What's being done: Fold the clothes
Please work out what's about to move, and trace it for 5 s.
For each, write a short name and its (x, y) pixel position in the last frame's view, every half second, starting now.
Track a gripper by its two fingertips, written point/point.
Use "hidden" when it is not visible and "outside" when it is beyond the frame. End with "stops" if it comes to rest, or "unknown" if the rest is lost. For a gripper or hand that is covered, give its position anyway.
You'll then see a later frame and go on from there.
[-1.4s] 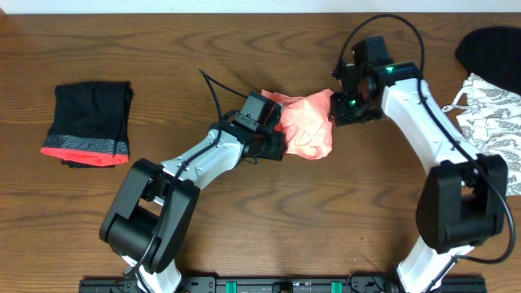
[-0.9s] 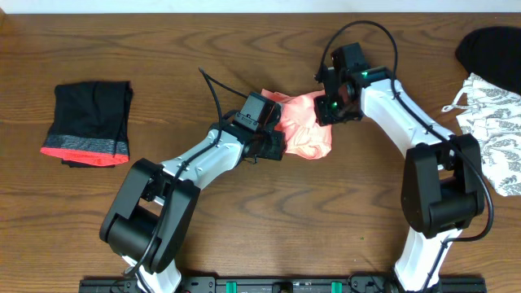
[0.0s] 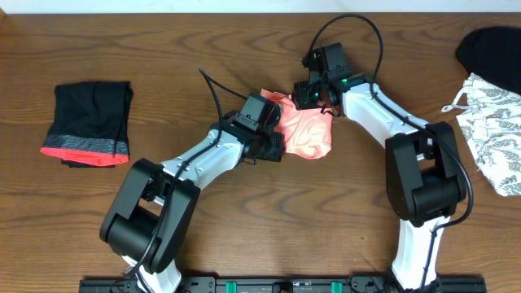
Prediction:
robot's left gripper: (272, 146)/(285, 149) (272, 147)/(285, 149) (272, 147)/(285, 149) (272, 146)/(285, 149) (271, 143)/(285, 146) (270, 111)/(284, 114) (284, 123)/(298, 128) (268, 122)/(281, 124) (254, 103)/(272, 105) (234, 117)/(253, 116) (242, 143)/(259, 139)
robot's right gripper: (293, 97)/(311, 95) (315, 74)/(333, 72) (303, 109)/(304, 109) (289, 95)/(291, 95) (290, 105)/(294, 104) (316, 72)/(323, 70) (310, 129)/(313, 128) (305, 131)/(308, 130) (303, 132)/(306, 132) (327, 89)/(330, 88) (328, 119)/(331, 119)

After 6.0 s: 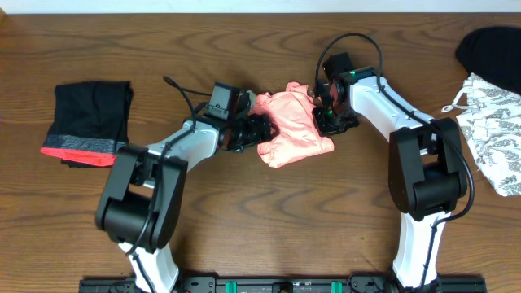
salmon pink garment: (294, 125) (297, 128) (297, 129) (296, 129) (296, 129) (296, 129) (296, 129) (297, 130) (297, 130) (281, 126) (250, 106)
robot's left gripper: (260, 138)/(279, 133) (279, 138)/(293, 134) (275, 141)/(289, 135) (261, 136)/(276, 127) (256, 132)/(274, 123) (252, 128)/(271, 119) (249, 119)/(268, 111) (265, 122)/(286, 118) (270, 119)/(271, 119) (254, 119)/(255, 118) (229, 92)/(230, 92)
robot's right gripper: (322, 134)/(324, 134) (323, 134)/(325, 134) (323, 134)/(325, 134) (329, 111)/(331, 110) (313, 115)/(314, 115) (303, 133)/(304, 133) (303, 134)/(303, 134) (303, 133)/(303, 133) (302, 133)/(303, 132) (306, 118)/(306, 118) (322, 99)/(322, 99)

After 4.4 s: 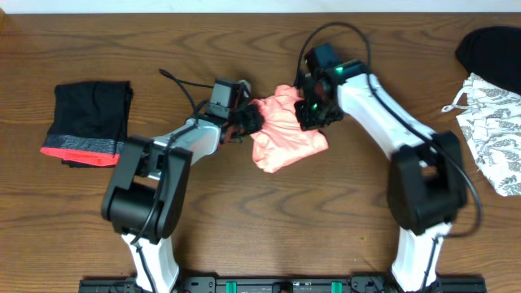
salmon pink garment: (286, 129) (254, 109) (202, 87) (137, 70) (83, 72) (73, 73) (90, 97) (92, 111) stops
robot's left gripper: (260, 119)/(261, 119) (233, 95)/(234, 95) (195, 84)/(196, 83) (118, 50)/(120, 50) (60, 66)/(61, 64) (53, 61)/(54, 60) (65, 103)/(65, 102) (67, 143)/(70, 132) (59, 146)/(69, 118) (20, 117)/(43, 88) (73, 126)/(74, 125)
robot's right gripper: (304, 125)/(304, 125) (321, 98)/(322, 98) (323, 102)/(324, 102) (325, 103)/(326, 103) (325, 105)/(326, 105) stops

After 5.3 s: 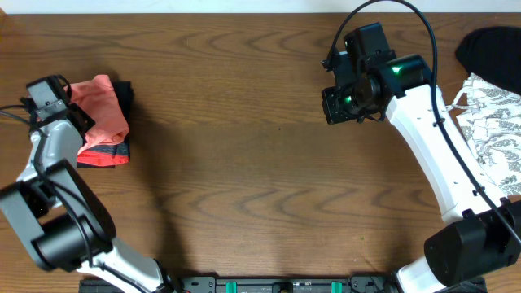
salmon pink garment: (92, 114) (89, 115) (86, 117) (80, 120) (79, 121) (80, 120) (86, 116) (85, 115) (83, 118) (80, 120) (77, 122)
robot's left gripper: (65, 130)/(66, 129) (51, 146)/(61, 136) (27, 120)/(41, 105) (77, 73)/(94, 63) (100, 98)/(115, 89) (91, 116)/(110, 105) (63, 144)/(82, 131) (62, 153)/(85, 136) (28, 128)/(56, 104) (98, 117)/(133, 97) (120, 120)/(155, 102)
robot's right gripper: (327, 112)/(328, 111) (327, 113)/(328, 113) (328, 113)/(329, 113) (329, 113)/(330, 113) (329, 114)/(330, 114) (330, 114)/(331, 114) (332, 117)/(333, 117) (333, 118)/(334, 118) (331, 117)/(334, 116) (304, 110)/(342, 102) (382, 102)/(422, 112)

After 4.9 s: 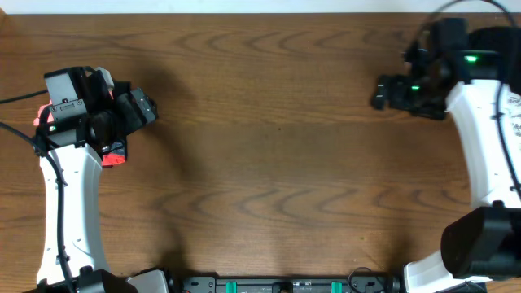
robot's left gripper: (120, 121)/(154, 102) (150, 107)/(188, 99) (146, 106)/(185, 99) stops
robot's right gripper: (374, 101)/(414, 110) (392, 99)/(433, 107) (379, 100)/(422, 102) (382, 102)/(427, 103) (371, 88)/(414, 80) (373, 144)/(418, 133) (384, 155)/(436, 147) (375, 167)/(422, 157) stops

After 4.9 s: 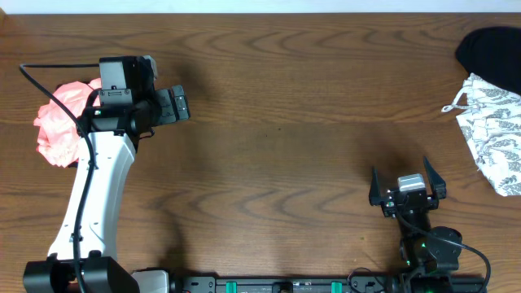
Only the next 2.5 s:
robot's left gripper: (145, 106)/(185, 99) (123, 100)/(167, 93) (127, 149)/(170, 142) (124, 159)/(168, 152) (123, 164)/(169, 160) (129, 167)/(174, 164)

